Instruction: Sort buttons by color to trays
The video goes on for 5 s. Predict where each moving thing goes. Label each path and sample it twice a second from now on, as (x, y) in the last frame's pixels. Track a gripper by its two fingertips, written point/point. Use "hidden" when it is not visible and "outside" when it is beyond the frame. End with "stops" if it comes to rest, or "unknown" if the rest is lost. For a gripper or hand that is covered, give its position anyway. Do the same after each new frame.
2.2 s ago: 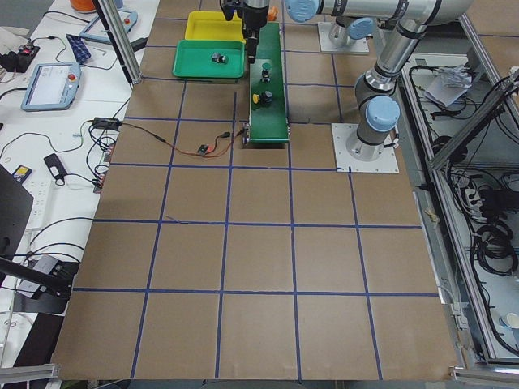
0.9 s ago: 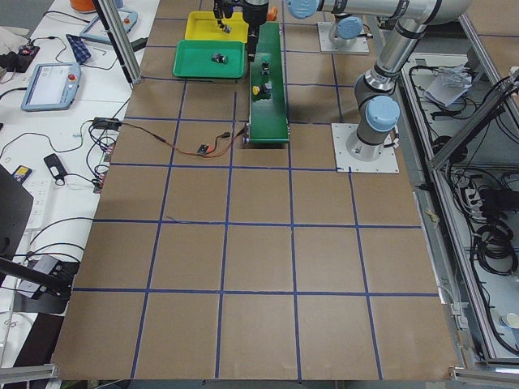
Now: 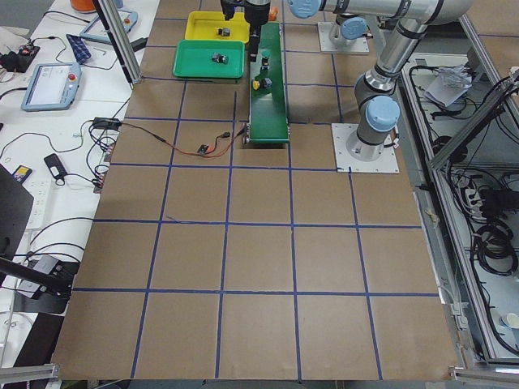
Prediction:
green-capped push button: (265, 60) (265, 58) (264, 55) (264, 53) (264, 51) (251, 46) (237, 41) (224, 37) (217, 43) (222, 46) (225, 47)
yellow-capped push button: (262, 83) (262, 81) (262, 79) (261, 76) (261, 73) (261, 70) (261, 67) (260, 65) (260, 62) (261, 59) (261, 56)
robot's right gripper: (228, 21)/(229, 10) (250, 26)/(251, 17) (258, 37)/(259, 27) (260, 46)/(261, 36) (264, 52)/(265, 42) (265, 50)/(265, 46) (251, 39)/(252, 35) (225, 37)/(227, 33) (215, 43)/(217, 39) (215, 43)/(218, 38) (216, 45)/(222, 35)

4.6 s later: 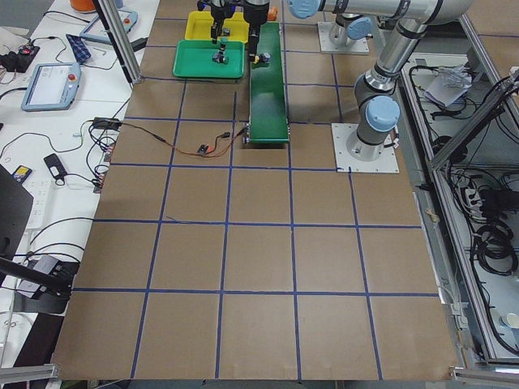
yellow-capped push button: (261, 58) (261, 56) (261, 53) (261, 51) (261, 48) (261, 46) (261, 45) (259, 43) (245, 31) (230, 19) (219, 12)
robot's right gripper: (215, 44)/(218, 37) (217, 45)/(222, 35) (230, 35)/(234, 24) (250, 29)/(253, 18) (262, 41)/(263, 31) (265, 46)/(265, 36) (267, 49)/(266, 39) (267, 48)/(266, 43) (254, 33)/(254, 28) (230, 13)/(231, 8) (222, 22)/(224, 17)

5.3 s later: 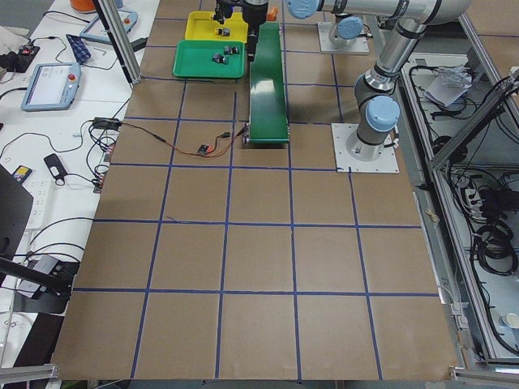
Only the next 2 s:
yellow-capped push button: (219, 17) (220, 33) stops
robot's right gripper: (223, 26)/(225, 21) (222, 28)/(226, 18) (225, 17)/(229, 7) outside outside

